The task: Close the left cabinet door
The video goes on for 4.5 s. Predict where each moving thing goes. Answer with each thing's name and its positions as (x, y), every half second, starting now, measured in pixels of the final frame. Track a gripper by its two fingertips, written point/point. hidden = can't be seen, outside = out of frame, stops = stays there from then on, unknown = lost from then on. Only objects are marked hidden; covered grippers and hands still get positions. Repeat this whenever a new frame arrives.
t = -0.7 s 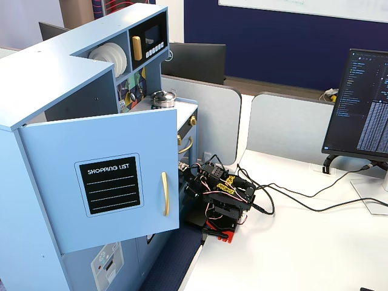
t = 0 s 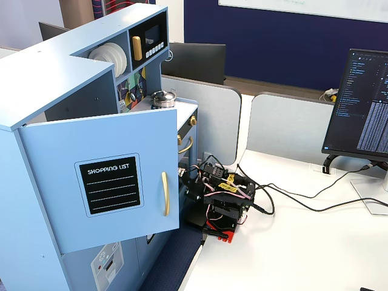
blue cabinet door with shopping list: (109, 179) (109, 179) (109, 179) (107, 177) (99, 167) (90, 162) (81, 159) stops
black robot gripper: (182, 206)/(185, 208) (183, 225)/(188, 229) (183, 245)/(191, 250) (177, 254)/(185, 260) (141, 224)/(148, 231) (124, 203)/(129, 211) (118, 189)/(121, 196) (140, 192)/(143, 195) (180, 197)/(182, 200) (182, 201)/(185, 203)

